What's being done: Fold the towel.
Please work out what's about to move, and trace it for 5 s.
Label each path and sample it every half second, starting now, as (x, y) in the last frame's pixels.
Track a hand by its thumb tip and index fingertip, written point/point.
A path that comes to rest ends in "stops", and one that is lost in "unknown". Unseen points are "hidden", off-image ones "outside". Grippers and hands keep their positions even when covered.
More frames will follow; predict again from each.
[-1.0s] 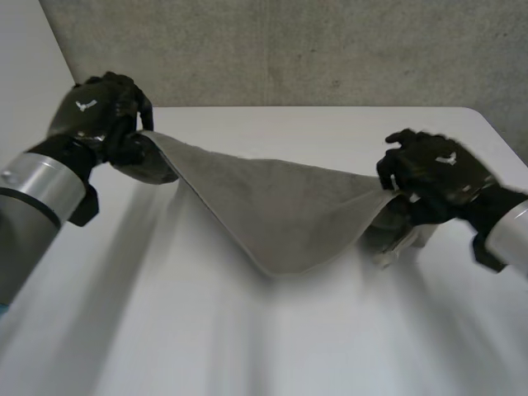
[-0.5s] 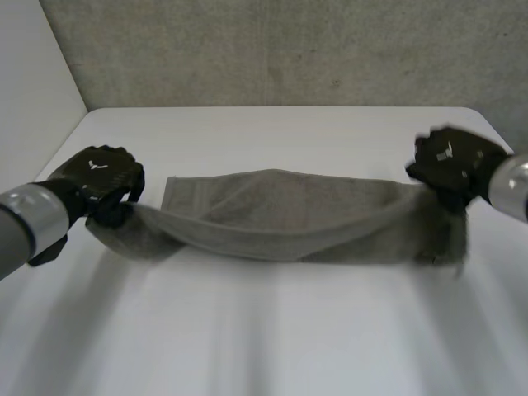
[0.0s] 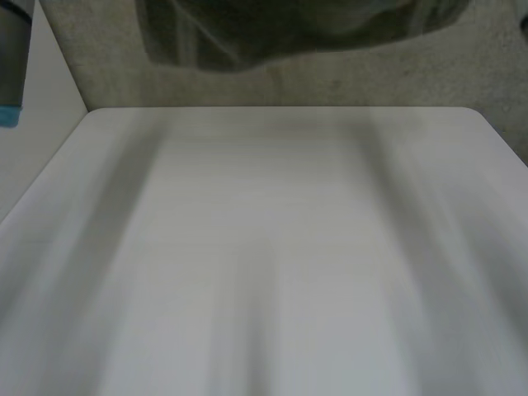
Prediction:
gray towel: (285, 4) (284, 132) (273, 213) (274, 240) (276, 241) (276, 241) (277, 241) (278, 241) (278, 239) (285, 217) (274, 215)
left robot hand: outside (125, 199)/(130, 190) (94, 184)/(98, 176) (90, 175)/(95, 167) (147, 184)/(150, 176) (153, 190)/(155, 181) (139, 183)/(142, 174) (125, 172)/(128, 164) (114, 164)/(117, 156) (110, 150)/(115, 139) (123, 140)/(128, 132)
right robot hand: outside (401, 231)/(387, 219) (384, 281)/(364, 263) (396, 284)/(375, 266) (391, 283)/(371, 245) (398, 289)/(379, 229) (409, 302)/(395, 248) (420, 316)/(411, 276) (432, 314)/(430, 295) (478, 226)/(462, 206) (409, 184)/(394, 167)

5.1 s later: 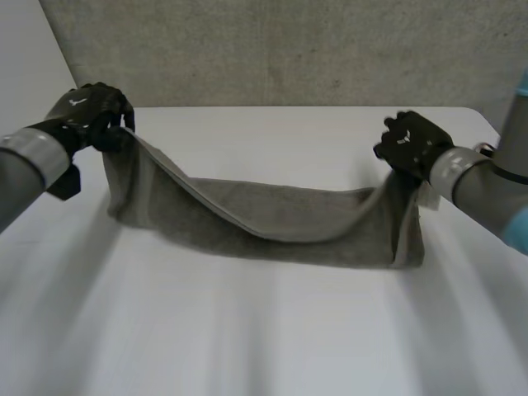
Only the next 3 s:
gray towel: (272, 215) (289, 0) (269, 186) (291, 184) (298, 163) (294, 129) (291, 109)
left robot hand: (125, 138)/(131, 130) outside (139, 169)/(142, 159) (140, 197)/(143, 188) outside outside outside
right robot hand: (395, 176)/(380, 159) outside (379, 238)/(365, 222) (446, 184)/(442, 171) outside outside outside

